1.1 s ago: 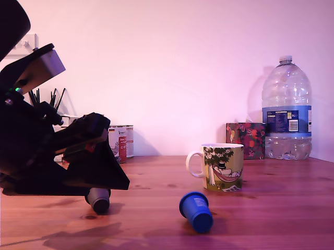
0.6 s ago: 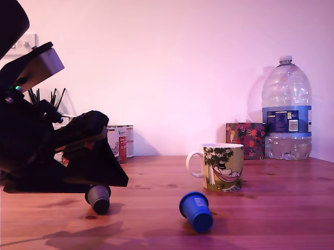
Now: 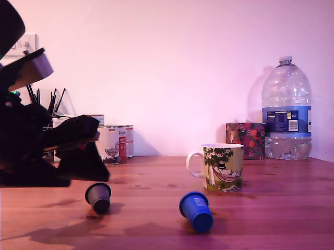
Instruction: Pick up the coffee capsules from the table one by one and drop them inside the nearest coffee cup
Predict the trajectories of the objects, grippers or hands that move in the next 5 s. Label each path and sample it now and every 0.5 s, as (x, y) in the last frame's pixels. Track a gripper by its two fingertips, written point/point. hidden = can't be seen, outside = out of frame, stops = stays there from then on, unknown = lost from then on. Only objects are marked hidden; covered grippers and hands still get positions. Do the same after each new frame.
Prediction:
grey coffee capsule: (98, 198) (98, 198) (98, 198) (97, 198) (94, 199) (97, 197) (105, 194) (116, 181) (146, 127) (161, 97) (186, 100)
gripper: (66, 183)/(103, 176) (60, 181)/(97, 173) (73, 195)/(110, 189) (74, 204)/(111, 198) (82, 205)/(117, 200) (88, 207)/(114, 202) (96, 206)/(108, 204) (108, 197)/(119, 197) (142, 130)/(151, 130) (153, 106)/(162, 104) (179, 106)/(188, 105)

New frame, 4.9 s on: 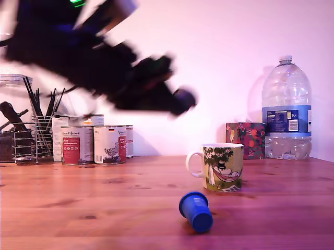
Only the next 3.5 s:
grey coffee capsule: (183, 101) (213, 99) (220, 103) (218, 110) (216, 114) (217, 114) hidden hidden
gripper: (175, 112)/(183, 110) (209, 113)/(217, 112) (211, 106)/(218, 104) (210, 119)/(217, 116) (209, 122)/(216, 120) (207, 121)/(218, 117) (205, 121)/(220, 117) (209, 118)/(210, 118)

